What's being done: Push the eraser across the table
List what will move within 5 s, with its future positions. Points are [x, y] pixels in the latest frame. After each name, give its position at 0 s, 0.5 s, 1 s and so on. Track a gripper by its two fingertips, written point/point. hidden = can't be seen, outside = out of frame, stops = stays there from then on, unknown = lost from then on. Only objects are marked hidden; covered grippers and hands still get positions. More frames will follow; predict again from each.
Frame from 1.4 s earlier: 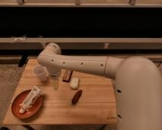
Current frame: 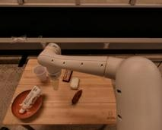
robot's right gripper: [58, 75]/[57, 92] [58, 75]/[57, 92] [58, 75]/[57, 92] [61, 73]/[60, 89] [67, 68]/[66, 78] [68, 69]/[68, 70] [70, 66]/[70, 67] [70, 67]/[70, 68] [70, 69]/[70, 70] [70, 70]/[70, 71] [70, 71]/[70, 71]

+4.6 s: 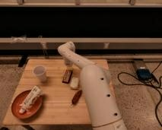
dark rectangular eraser: [67, 76] [67, 76] [67, 78] [65, 83] [65, 86] [65, 88] [65, 90] [64, 93] [64, 96] [64, 100] [63, 105]
robot's right gripper: [70, 71]/[70, 71] [70, 71]/[70, 71] [70, 71]/[69, 72] [66, 77]/[66, 77] [66, 79]/[66, 80] [66, 81]/[65, 81] [64, 83]/[64, 84] [64, 86]/[64, 87] [66, 88]/[66, 89] [66, 91]/[66, 92] [64, 96]/[64, 97]

